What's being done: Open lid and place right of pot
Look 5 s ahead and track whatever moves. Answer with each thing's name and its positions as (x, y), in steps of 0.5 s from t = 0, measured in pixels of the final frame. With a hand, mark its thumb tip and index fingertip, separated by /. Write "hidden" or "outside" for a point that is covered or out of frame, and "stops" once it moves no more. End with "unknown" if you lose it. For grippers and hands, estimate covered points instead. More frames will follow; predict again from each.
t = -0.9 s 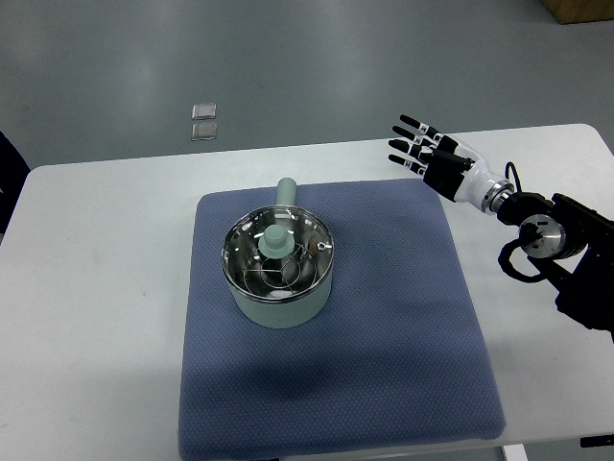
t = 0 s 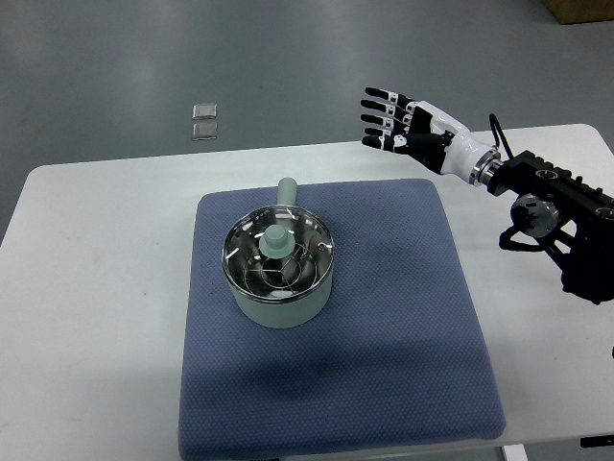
glass lid with green knob: (278, 253) (278, 253) (278, 253) (278, 253) (278, 253) (278, 253) (278, 252) (277, 252) (279, 251) (281, 248) (283, 241)
white and black robot hand: (394, 142)/(366, 91) (362, 178)/(313, 136) (331, 213)/(261, 182) (305, 242)/(221, 218) (304, 245)/(225, 220) (298, 247)/(231, 229) (293, 244)/(242, 234) (288, 240)/(253, 238) (288, 238)/(261, 239) (291, 235)/(264, 236) (295, 226)/(268, 226)

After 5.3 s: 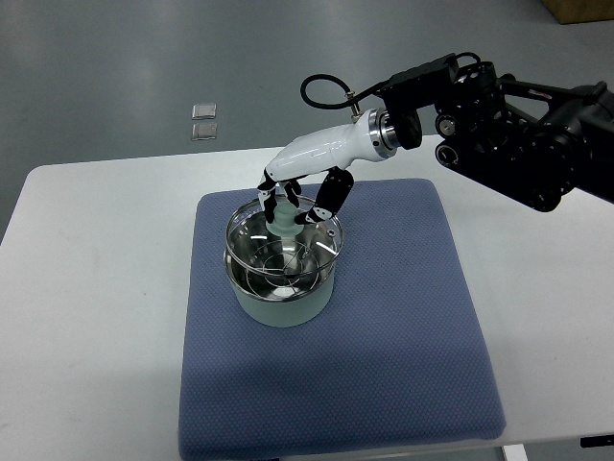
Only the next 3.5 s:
glass lid with green knob: (284, 236) (345, 197) (376, 209) (406, 220) (408, 232) (403, 243) stops
white and black robot hand: (297, 220)/(270, 220) (361, 181)/(334, 179) (391, 195)/(366, 190) (422, 210)/(399, 202) (434, 189)/(412, 170) (442, 160)/(420, 127) (453, 145)/(433, 111) (466, 141)/(450, 113)

